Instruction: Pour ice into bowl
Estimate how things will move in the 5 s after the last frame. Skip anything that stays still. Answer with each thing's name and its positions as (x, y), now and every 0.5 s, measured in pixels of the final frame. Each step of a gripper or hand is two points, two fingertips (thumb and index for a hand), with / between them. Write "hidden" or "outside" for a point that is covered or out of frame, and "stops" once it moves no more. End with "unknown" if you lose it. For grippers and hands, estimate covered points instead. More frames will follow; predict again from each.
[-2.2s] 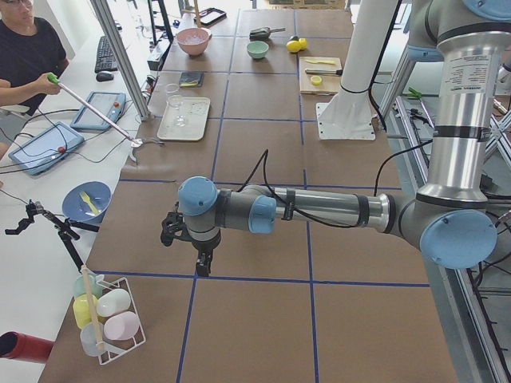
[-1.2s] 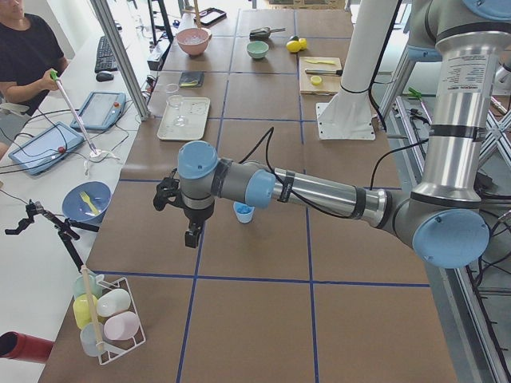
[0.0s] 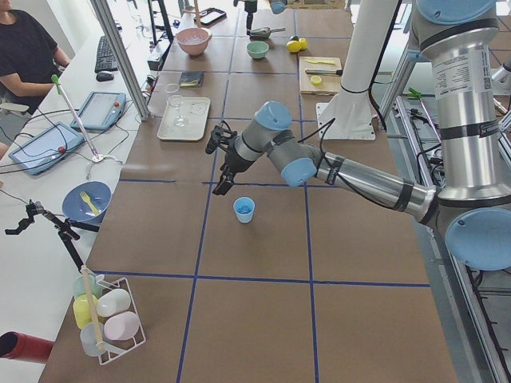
green bowl: (257, 49) (257, 49) (257, 50) (255, 50) (253, 50) (246, 67) (247, 90) (248, 112) (249, 131) (252, 135) (255, 137)
hand (person's right) on the left: (57, 83)/(62, 89) (57, 83)/(62, 89) (63, 79)/(68, 84) (83, 65)/(88, 65) (103, 50)/(108, 46) (104, 46)/(108, 41) (89, 55)/(93, 50) (74, 64)/(79, 60) (61, 72)/(66, 69) (60, 75)/(65, 76) (58, 77)/(64, 81)
robot's left gripper: (216, 193)/(223, 172) (228, 192)/(234, 171) (229, 192)/(235, 171) (230, 191)/(236, 171) (239, 195)/(243, 176) (255, 206)/(255, 186) (258, 212)/(258, 193) (251, 213)/(251, 194) (249, 219)/(249, 202) (248, 223)/(247, 205) (241, 224)/(241, 208)
robot's right gripper: (248, 39)/(250, 34) (256, 46)/(257, 41) (257, 49)/(258, 45) (259, 49)/(259, 49) (255, 49)/(255, 49) (249, 67)/(250, 66) (255, 90)/(255, 90) (250, 115)/(250, 115) (254, 126)/(254, 125) (256, 130)/(258, 126) (253, 128)/(256, 118)

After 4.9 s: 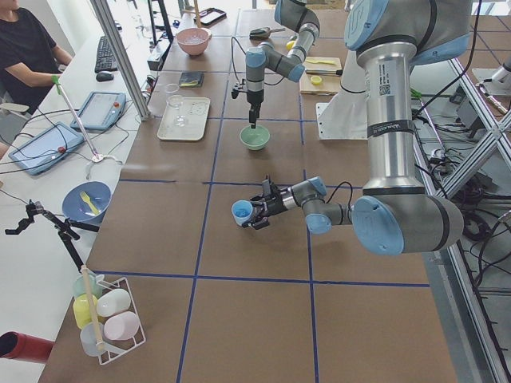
light blue cup: (243, 212) (240, 193) (237, 174) (241, 160) (245, 147) (248, 140) (249, 135) (250, 130) stops
robot's left gripper: (243, 225)/(242, 209) (237, 211)/(236, 198) (234, 183)/(236, 171) (233, 163)/(235, 153) (239, 153)/(242, 147) (245, 138)/(248, 139) (245, 127)/(247, 136) (245, 121)/(247, 133) stops
robot's right gripper: (254, 129)/(257, 121) (244, 111)/(248, 102) (250, 99)/(253, 91) (253, 96)/(255, 90) stops

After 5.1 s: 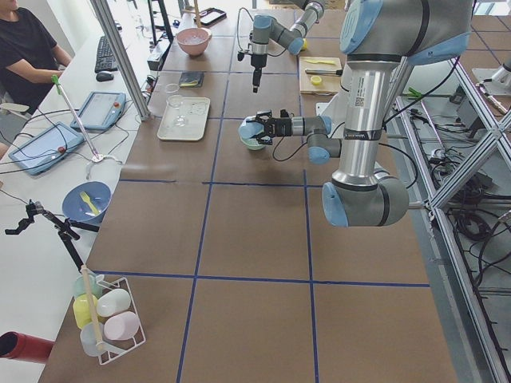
light blue cup: (251, 128) (250, 127) (250, 126) (250, 124) (251, 122) (252, 120) (250, 131) (248, 145) (248, 171) (246, 184) (242, 192)
robot's left gripper: (246, 122)/(247, 136) (246, 120)/(246, 135) (246, 118)/(246, 133) (246, 116)/(246, 131) (246, 117)/(248, 132) (247, 113)/(250, 127) (244, 122)/(251, 131) (241, 148)/(249, 150) (242, 178)/(250, 172) (242, 194)/(246, 182) (232, 208)/(234, 195)
robot's right gripper: (255, 95)/(257, 89) (255, 95)/(258, 89) (256, 94)/(258, 89) (256, 94)/(259, 89) (257, 95)/(259, 90) (257, 95)/(259, 90) (258, 97)/(260, 92) (262, 101)/(264, 96) (264, 103)/(266, 98) (265, 105)/(267, 100) (263, 109)/(265, 103)

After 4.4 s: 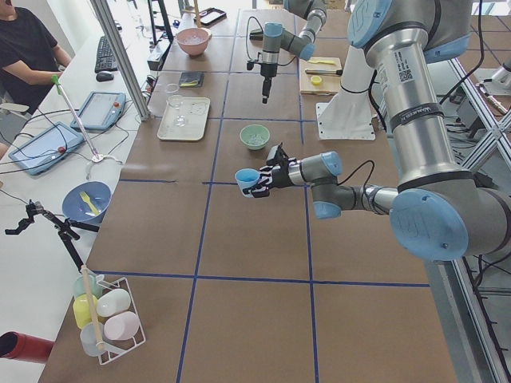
light blue cup: (248, 182) (243, 189) (239, 197) (235, 204) (235, 204) (238, 206) (243, 208) (247, 210) (250, 211) stops
green bowl: (255, 137) (255, 137) (255, 137) (255, 137) (254, 140) (252, 135) (250, 125) (247, 116) (247, 111) (248, 106) (250, 97)
robot's left gripper: (243, 191)/(248, 180) (235, 204)/(237, 191) (230, 212)/(230, 199) (230, 213)/(231, 200) (231, 213)/(231, 200) (237, 214)/(237, 201) (244, 214)/(244, 201) (244, 216)/(244, 203) (246, 223)/(246, 206) (245, 216)/(245, 198) (244, 202)/(245, 185)
robot's right gripper: (265, 105)/(267, 100) (264, 106)/(266, 101) (254, 123)/(257, 116) (253, 136)/(256, 128) (255, 138)/(257, 133) (254, 134)/(254, 133) (249, 121)/(249, 120) (250, 112)/(250, 112) (250, 108)/(251, 108) (250, 105)/(251, 104) (252, 96)/(253, 95)

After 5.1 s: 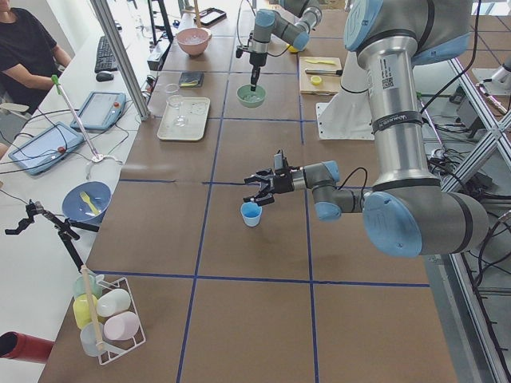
green bowl: (251, 96) (252, 78) (253, 63) (253, 55) (252, 47) (254, 47) (257, 48) stops
robot's left gripper: (243, 199)/(244, 182) (229, 184)/(232, 169) (209, 173)/(214, 162) (185, 155)/(195, 150) (162, 156)/(179, 153) (156, 171)/(177, 168) (160, 192)/(182, 183) (177, 218)/(197, 202) (211, 253)/(223, 228) (222, 267)/(232, 239) (227, 269)/(235, 242)
robot's right gripper: (253, 93)/(253, 93) (255, 74)/(255, 73) (252, 59)/(252, 59) (251, 44)/(251, 44) (250, 44)/(250, 44) (255, 45)/(255, 45) (259, 47)/(257, 43) (257, 32)/(254, 25) (257, 16)/(254, 10) (257, 12)/(255, 6) (258, 12)/(257, 7)

